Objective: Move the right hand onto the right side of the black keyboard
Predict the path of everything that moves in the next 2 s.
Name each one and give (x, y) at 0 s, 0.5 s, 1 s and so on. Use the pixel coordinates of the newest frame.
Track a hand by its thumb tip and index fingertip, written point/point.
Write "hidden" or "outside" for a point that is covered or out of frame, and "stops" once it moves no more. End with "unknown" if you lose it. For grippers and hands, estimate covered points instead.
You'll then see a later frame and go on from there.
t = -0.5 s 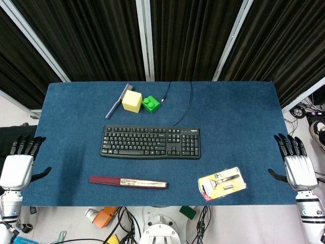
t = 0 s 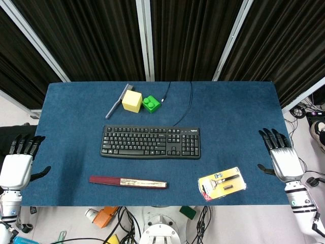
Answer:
right robot hand: (258, 165)/(259, 131) (223, 154)/(215, 135) (199, 159)/(193, 142) (196, 156)/(190, 140) (204, 146)/(196, 132)

